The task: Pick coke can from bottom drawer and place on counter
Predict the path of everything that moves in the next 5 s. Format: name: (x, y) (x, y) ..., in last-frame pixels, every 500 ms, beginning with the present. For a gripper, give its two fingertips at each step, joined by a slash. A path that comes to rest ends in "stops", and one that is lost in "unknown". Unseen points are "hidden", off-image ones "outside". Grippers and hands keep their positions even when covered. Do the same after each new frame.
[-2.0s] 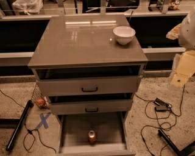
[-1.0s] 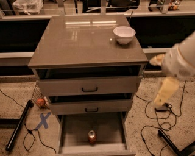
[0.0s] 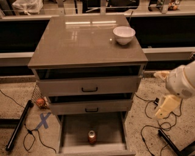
robot gripper with yellow fingers: (154, 118)/(154, 75) (154, 132)/(160, 91) (154, 137)/(161, 96) (144, 142)/(150, 104) (132, 151)/(141, 116) (121, 143)/(129, 109) (109, 134)/(117, 103) (103, 134)/(111, 103) (101, 137)/(109, 106) (96, 142)/(103, 112) (95, 146)/(101, 119)

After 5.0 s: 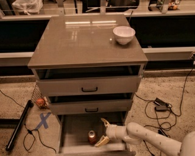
red coke can: (92, 137) (92, 137) (92, 137) (92, 137) (92, 137) (92, 134) (95, 131) (101, 130) (106, 123) (109, 122) (117, 117)
robot gripper with yellow fingers: (95, 146)/(101, 119) (93, 146)/(101, 121) (90, 147)/(100, 124) (88, 146)/(97, 127) (87, 140)/(92, 130) (87, 136)/(92, 127) (91, 133)/(95, 124) (98, 132)/(100, 122) (104, 127)/(106, 115) (107, 125)/(109, 114) (117, 119)/(119, 109)

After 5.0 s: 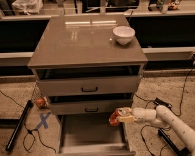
red coke can: (117, 117) (124, 110) (130, 103) (135, 95) (138, 83) (138, 68) (137, 52) (128, 48) (121, 47) (120, 46) (119, 46)
robot gripper with yellow fingers: (117, 119)/(119, 109) (123, 112)/(125, 102) (130, 105)/(131, 95) (135, 96)/(136, 86) (137, 85)/(137, 73) (138, 69)/(138, 56) (136, 54)/(137, 40) (126, 48)/(128, 36) (119, 45)/(121, 35) (117, 44)/(120, 34) (116, 44)/(119, 35)

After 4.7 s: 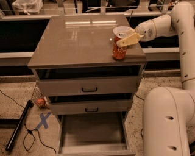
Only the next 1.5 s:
robot gripper with yellow fingers: (117, 44)/(120, 34) (115, 43)/(119, 35) (116, 44)/(121, 33) (117, 45)/(125, 31)

